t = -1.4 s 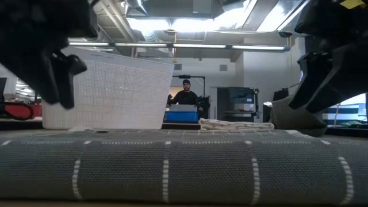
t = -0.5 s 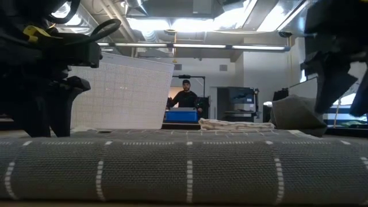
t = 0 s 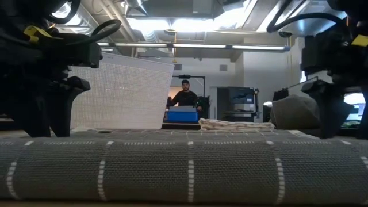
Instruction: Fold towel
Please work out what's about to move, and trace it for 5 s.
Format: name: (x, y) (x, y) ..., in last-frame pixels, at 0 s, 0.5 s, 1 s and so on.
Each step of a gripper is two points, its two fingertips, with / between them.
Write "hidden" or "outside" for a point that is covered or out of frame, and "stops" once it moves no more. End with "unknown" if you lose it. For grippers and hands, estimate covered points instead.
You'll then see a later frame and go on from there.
gray checked towel: (187, 164) (187, 162) (186, 160) (185, 158) (187, 157) (187, 156) (184, 148) (183, 130) (185, 93) (183, 109) (184, 135)
robot's left gripper: (59, 148)/(40, 154) (55, 149)/(39, 154) (51, 151)/(45, 153) (54, 143)/(33, 148) (57, 128)/(35, 131) (52, 143)/(33, 148) (43, 145)/(42, 145) (68, 86)/(68, 86) (105, 46)/(105, 46) (45, 89)/(45, 89) outside
robot's right gripper: (365, 152)/(328, 143) (358, 157)/(341, 152) (350, 155)/(348, 155) (348, 155)/(344, 154) (347, 155)/(344, 154) (346, 155)/(343, 153) (341, 154)/(341, 154) (310, 93)/(310, 93) (274, 55)/(274, 55) (339, 103)/(339, 103) outside

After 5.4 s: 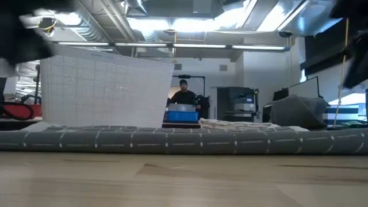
gray checked towel: (184, 140) (184, 140) (184, 141) (183, 136) (182, 130) (181, 124) (169, 123) (157, 122) (148, 121) (141, 120) (137, 120)
robot's left gripper: (5, 75)/outside (192, 78)/(194, 75) (221, 136)/(225, 139) (219, 142)/(223, 145) (218, 143)/(222, 147) (208, 92)/(210, 89) (169, 147)/(171, 150) (161, 101)/(161, 99) (82, 149)/(77, 150) (112, 138)/(109, 138) (21, 139)/(4, 139)
robot's right gripper: (364, 78)/(348, 88) (338, 127)/(347, 146) (322, 132)/(338, 152) (319, 139)/(326, 148) (278, 93)/(278, 94) (261, 73)/(261, 74) (227, 65)/(227, 66) (185, 58)/(186, 60) (171, 57)/(172, 59) (122, 52)/(123, 54) (121, 57)/(122, 59)

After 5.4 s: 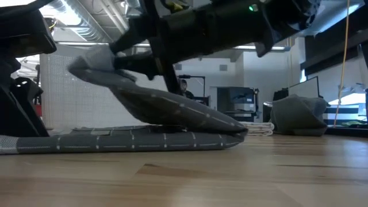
gray checked towel: (135, 120) (129, 124) (123, 128) (114, 133) (109, 136) (101, 134) (88, 132) (83, 131) (76, 129) (69, 129) (62, 129)
robot's left gripper: (43, 145)/(32, 146) (44, 145)/(32, 145) (44, 145)/(32, 146) (9, 133)/outside (63, 57)/(55, 43) (67, 140)/(67, 140) (100, 84)/(100, 78) (117, 131)/(116, 135) (78, 132)/(81, 137) (74, 103)/(76, 103) (87, 96)/(89, 95)
robot's right gripper: (100, 61)/(101, 63) (99, 67)/(100, 70) (85, 90)/(87, 92) (82, 85)/(92, 100) (71, 46)/(89, 69) (163, 141)/(168, 135) (139, 119)/(143, 113) (208, 74)/(207, 72) (268, 92)/(273, 88) (302, 97)/(308, 91) (300, 120)/(304, 116)

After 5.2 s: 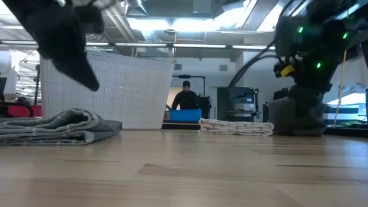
plain gray textured towel: (297, 117) (320, 91) (292, 84) (271, 84) (265, 86) (262, 86) (256, 87) (251, 87) (224, 93) (202, 97) (202, 97)
robot's left gripper: (97, 89)/(97, 87) (153, 30)/(151, 21) (181, 6)/outside (181, 36)/(181, 25) (190, 20)/(186, 2) (179, 12)/outside (187, 21)/(182, 7) (174, 42)/(174, 41) outside outside outside
robot's right gripper: (300, 115)/(300, 114) (324, 52)/(324, 52) (262, 5)/(262, 6) outside outside outside (216, 7)/(216, 7) (215, 2)/(215, 2) (230, 3)/(228, 2) (211, 67)/(210, 67) (185, 99)/(186, 95)

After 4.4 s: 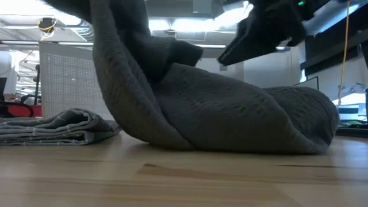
plain gray textured towel: (202, 97) (202, 97) (202, 96) (203, 91) (207, 70) (212, 63) (200, 81) (180, 110) (187, 131) (189, 132) (210, 121)
robot's left gripper: outside outside outside outside outside outside outside (62, 94)/(60, 95) (33, 63)/outside (42, 111)/(10, 115) (142, 82)/(142, 81)
robot's right gripper: (221, 64)/(218, 62) (190, 99)/(190, 96) (182, 111)/(182, 110) (205, 55)/(205, 55) outside outside (293, 43)/(293, 43) (355, 129)/(349, 128) outside (298, 104)/(281, 101) (274, 62)/(258, 69)

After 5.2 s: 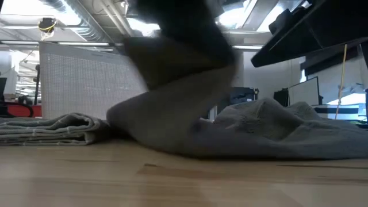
plain gray textured towel: (224, 114) (241, 105) (252, 112) (262, 120) (262, 120) (273, 125) (253, 109) (261, 95) (270, 81) (269, 81) (266, 86)
robot's left gripper: (225, 55)/(225, 55) (277, 10)/(277, 9) (244, 29)/(248, 19) (184, 84)/(185, 84) (159, 111)/(155, 113) (140, 145)/(137, 146) (166, 70)/(166, 70) (196, 17)/(196, 17) outside stops
robot's right gripper: (269, 55)/(253, 63) (261, 52)/(248, 61) (309, 84)/(307, 84) outside outside outside outside/(351, 7) (258, 26)/(247, 33) (253, 59)/(238, 64) outside/(257, 4) (259, 44)/(250, 49)

